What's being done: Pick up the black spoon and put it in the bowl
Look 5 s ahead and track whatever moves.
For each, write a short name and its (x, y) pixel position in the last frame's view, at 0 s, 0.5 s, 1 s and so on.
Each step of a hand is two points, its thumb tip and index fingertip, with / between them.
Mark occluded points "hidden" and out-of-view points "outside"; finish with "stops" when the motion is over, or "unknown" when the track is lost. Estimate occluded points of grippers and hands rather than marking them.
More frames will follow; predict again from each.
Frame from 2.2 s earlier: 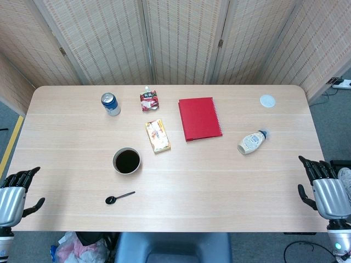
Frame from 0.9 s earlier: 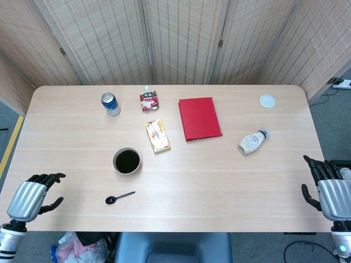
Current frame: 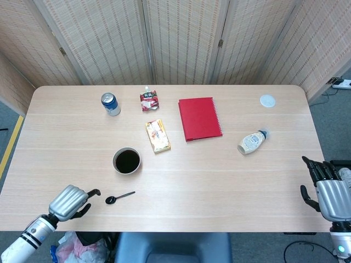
black spoon: (120, 198) (120, 198) (120, 198) (119, 198) (116, 197) (112, 195) stops
left robot hand: (90, 204)/(100, 195) (98, 211)/(109, 198) (101, 213)/(111, 201) (100, 211)/(110, 200) (95, 207)/(105, 196) (92, 199)/(102, 188) (101, 198)/(109, 186) (114, 202)/(119, 190) (117, 201)/(120, 191) stops
right robot hand: (302, 186)/(303, 157) (304, 187)/(304, 157) (305, 187)/(306, 158) (307, 188)/(308, 159) (307, 187)/(308, 158) (307, 187)/(308, 158) (307, 187)/(309, 158) (310, 188)/(312, 159) (312, 189)/(314, 160) (313, 190)/(316, 161) (315, 191)/(318, 162)

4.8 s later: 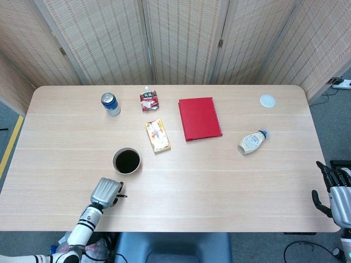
black spoon: (112, 195) (112, 195) (112, 195) (112, 195) (111, 195) (110, 195) (107, 192) (108, 180) (116, 166) (130, 161) (132, 158)
left robot hand: (117, 199)/(120, 192) (120, 200)/(122, 194) (120, 199)/(122, 193) (120, 199)/(122, 195) (120, 200)/(122, 196) (119, 200)/(121, 196) (117, 196)/(119, 193) (118, 183)/(118, 180) (126, 167)/(125, 164) (141, 160)/(139, 158) (142, 155)/(141, 153)
right robot hand: (314, 191)/(316, 162) (316, 191)/(319, 162) (318, 192)/(321, 163) (318, 192)/(321, 163) (319, 192)/(322, 163) (318, 192)/(322, 163) (318, 192)/(321, 163) (317, 192)/(321, 163) (318, 193)/(322, 163) (320, 193)/(324, 164) (321, 194)/(326, 164)

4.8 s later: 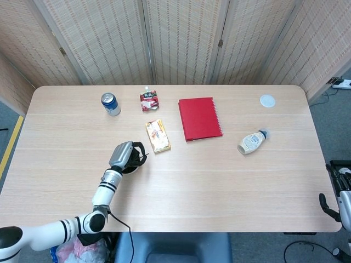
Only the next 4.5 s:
black spoon: (135, 159) (127, 157) (129, 161) (129, 161) (129, 160) (130, 161) (129, 161) (129, 163) (126, 158) (121, 159)
left robot hand: (146, 156)/(144, 154) (137, 153)/(135, 152) (139, 159)/(137, 157) (139, 158)/(137, 157) (139, 158)/(137, 156) (140, 158)/(138, 156) (138, 159)/(136, 157) (139, 162)/(137, 160) (136, 155)/(134, 153) (131, 157)/(129, 154)

